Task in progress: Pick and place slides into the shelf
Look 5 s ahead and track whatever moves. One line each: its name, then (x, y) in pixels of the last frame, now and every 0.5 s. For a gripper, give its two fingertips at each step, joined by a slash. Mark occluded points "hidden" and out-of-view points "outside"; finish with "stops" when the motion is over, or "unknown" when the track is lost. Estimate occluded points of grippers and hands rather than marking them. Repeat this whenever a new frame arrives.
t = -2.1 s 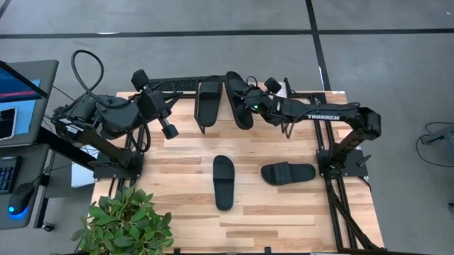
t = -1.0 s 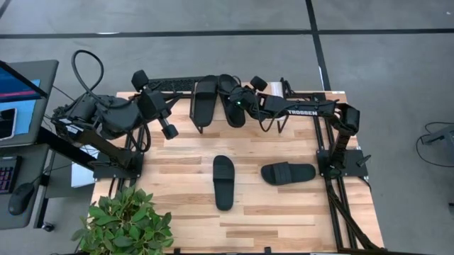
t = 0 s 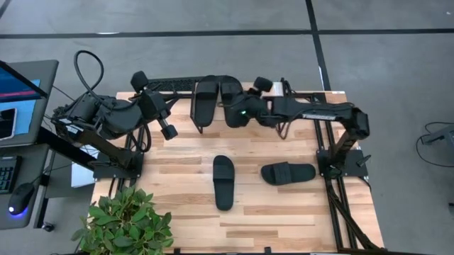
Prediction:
robot's left gripper: (181, 95)/(181, 95) (180, 95)/(180, 95) (180, 95)/(180, 95) (180, 94)/(180, 94) (180, 94)/(180, 94) (180, 94)/(180, 94) (180, 94)/(180, 94) (181, 101)/(181, 101) (166, 110)/(166, 110) (172, 126)/(172, 126) (175, 129)/(175, 129)
robot's right gripper: (243, 95)/(246, 90) (252, 84)/(252, 84) (250, 91)/(250, 91) (244, 94)/(244, 94) (240, 94)/(240, 94) (238, 94)/(238, 94) (244, 88)/(244, 88) (267, 62)/(267, 62) (284, 98)/(284, 98) (297, 133)/(297, 133) (304, 157)/(304, 157)

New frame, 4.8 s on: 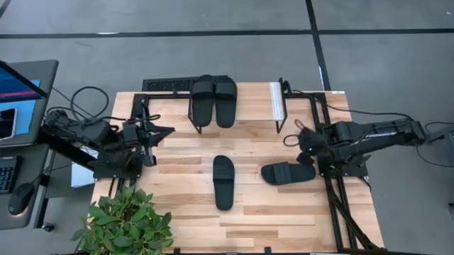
black slide sandal: (288, 174) (288, 174) (288, 174) (288, 174) (286, 176) (284, 177) (283, 178) (283, 177) (283, 177) (280, 177) (275, 180)
robot's right gripper: (304, 148)/(304, 148) (307, 164)/(307, 164) (310, 165)/(310, 165) (293, 174)/(293, 174) (281, 181)/(281, 181) (285, 170)/(285, 170) (284, 170)/(284, 169) (287, 177)/(285, 170) (285, 177)/(283, 170) (278, 174)/(277, 168) (276, 170)/(276, 170)

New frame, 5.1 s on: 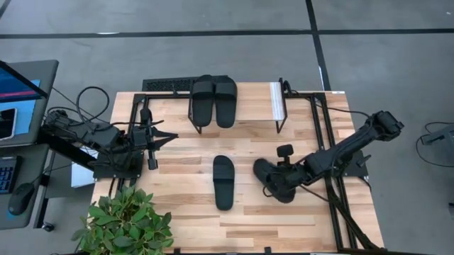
black slide sandal: (274, 181) (265, 155) (260, 115) (249, 96) (251, 88) (250, 90) (248, 93) (248, 96) (247, 98) stops
robot's right gripper: (274, 169)/(274, 169) (271, 148)/(271, 148) (268, 102)/(268, 102) (253, 85)/(253, 85) (256, 76)/(256, 76) (254, 81)/(254, 81) (252, 83)/(252, 83) (252, 86)/(252, 86) (250, 89)/(250, 89) (249, 93)/(249, 91) (250, 95)/(250, 92)

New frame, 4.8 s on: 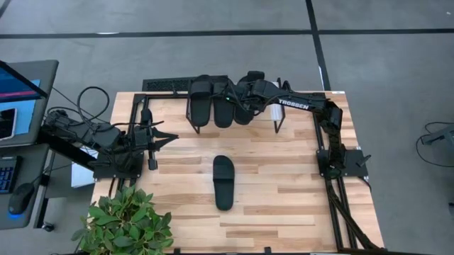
robot's right gripper: (249, 95)/(250, 92) (250, 95)/(250, 92) (246, 93)/(246, 90) (246, 93)/(246, 91) (245, 97)/(245, 93) (247, 94)/(249, 83) (256, 81)/(263, 70) (281, 106)/(289, 99) (256, 149)/(260, 142) (237, 166)/(241, 157) (240, 174)/(243, 167)

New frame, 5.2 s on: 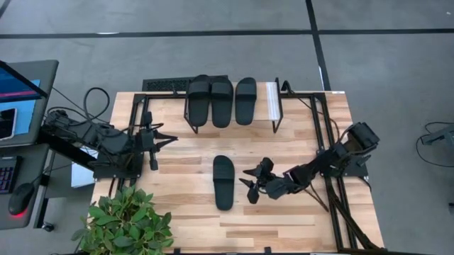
black slide sandal: (223, 183) (223, 183) (223, 183) (223, 183) (223, 182) (224, 183) (227, 189) (229, 187) (237, 179) (246, 164) (250, 149)
robot's right gripper: (239, 179)/(243, 172) (233, 187)/(235, 180) (232, 184)/(234, 178) (231, 182)/(234, 175) (231, 179)/(234, 173) (233, 176)/(233, 176) (231, 179)/(231, 179) (232, 178)/(232, 178) (239, 172)/(239, 172) (259, 156)/(259, 156) (264, 128)/(264, 128)

